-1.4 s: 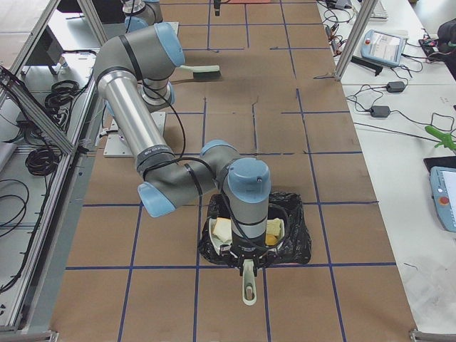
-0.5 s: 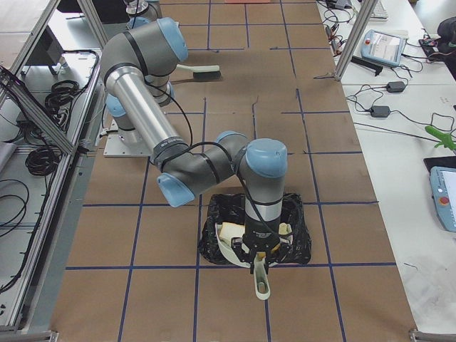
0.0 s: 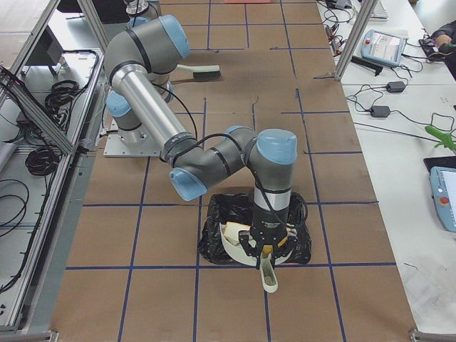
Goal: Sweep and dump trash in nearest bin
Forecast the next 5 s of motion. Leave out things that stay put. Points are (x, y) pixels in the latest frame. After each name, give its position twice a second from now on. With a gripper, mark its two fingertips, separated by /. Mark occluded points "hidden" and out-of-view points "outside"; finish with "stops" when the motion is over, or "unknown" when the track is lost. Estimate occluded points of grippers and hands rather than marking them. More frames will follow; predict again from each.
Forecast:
pale green dustpan: (259, 249) (258, 248) (257, 247) (257, 245) (261, 237) (266, 230) (271, 222) (274, 196) (278, 169) (281, 143) (284, 113)
round yellow-orange food item: (278, 242) (280, 232) (283, 223) (286, 213) stops
robot's right gripper: (258, 269)/(270, 270) (257, 267)/(269, 268) (253, 267)/(265, 267) (255, 261)/(267, 262) (256, 260)/(268, 261) (261, 253)/(274, 253) (272, 231)/(285, 230) (264, 208)/(276, 208) (256, 183)/(266, 183) (254, 148)/(263, 149) (258, 115)/(265, 117)

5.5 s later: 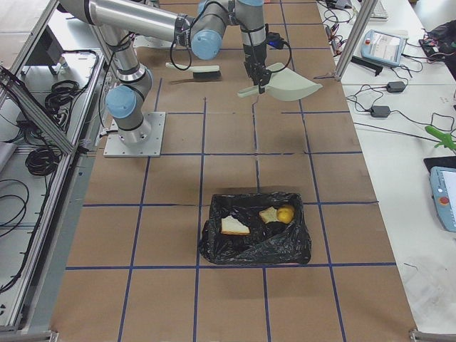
pale green dustpan: (286, 84) (282, 71) (279, 59) (275, 60) (271, 64) (273, 68) (276, 71) stops
robot's right gripper: (258, 89)/(262, 93) (254, 74)/(257, 77) (254, 58)/(256, 62) (254, 51)/(255, 55) (251, 56)/(251, 61) (254, 63)/(254, 67) (257, 65)/(257, 69) (257, 66)/(257, 70) (258, 61)/(258, 71) (260, 53)/(261, 64) (259, 51)/(260, 63)

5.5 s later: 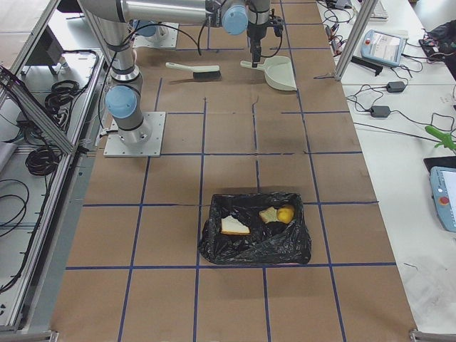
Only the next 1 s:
robot's right gripper: (252, 54)/(254, 67) (243, 54)/(244, 68) (242, 51)/(243, 65)

